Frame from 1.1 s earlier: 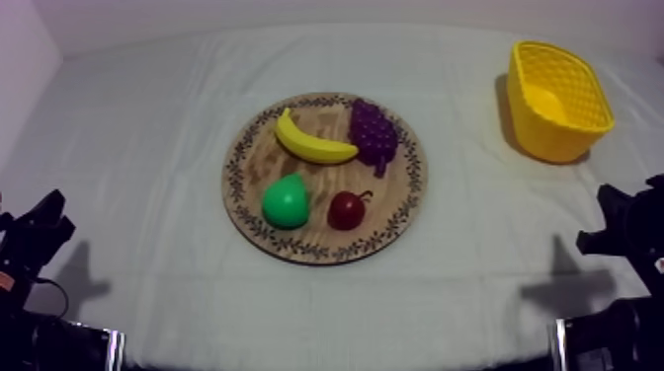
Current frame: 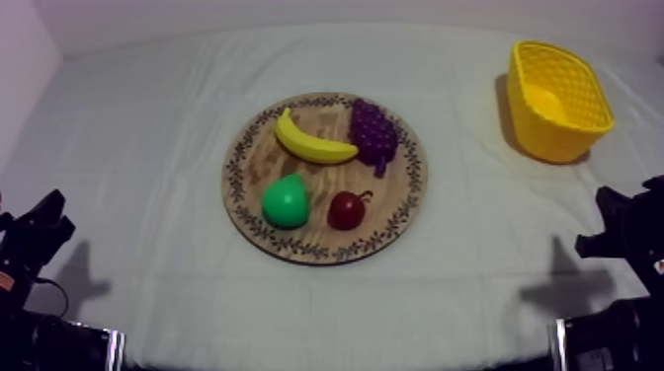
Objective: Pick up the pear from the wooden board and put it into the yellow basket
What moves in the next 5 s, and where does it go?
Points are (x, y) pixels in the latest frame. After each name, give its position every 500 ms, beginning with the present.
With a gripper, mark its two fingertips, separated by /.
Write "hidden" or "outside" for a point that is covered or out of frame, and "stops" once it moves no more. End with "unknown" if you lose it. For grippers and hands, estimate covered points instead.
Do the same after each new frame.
green pear: (286, 202) (286, 202) (286, 202) (286, 202) (286, 202) (286, 202) (286, 202) (286, 202) (286, 202) (286, 202) (299, 183)
robot's right gripper: (609, 192)/(610, 192) (624, 141)/(624, 141) (603, 41)/(604, 41) (508, 28)/(509, 28) (419, 67)/(420, 66) (371, 101)/(374, 100) (309, 127)/(373, 109) (269, 155)/(345, 132) (252, 188)/(320, 163) (254, 203)/(318, 177) (266, 202)/(311, 181)

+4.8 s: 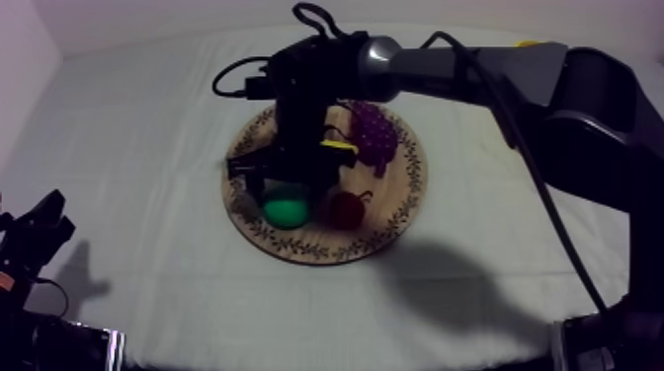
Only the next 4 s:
green pear: (286, 202) (318, 153) (418, 77) (538, 17) (547, 71) (541, 99) (555, 108) (554, 108) (560, 113)
robot's right gripper: (261, 202)/(313, 179) (283, 177)/(328, 157) (391, 15)/(438, 13) (528, 6)/(566, 15) (539, 50)/(582, 60) (546, 21)/(591, 31) (572, 82)/(581, 81) (583, 193)/(584, 192) (597, 194)/(597, 194)

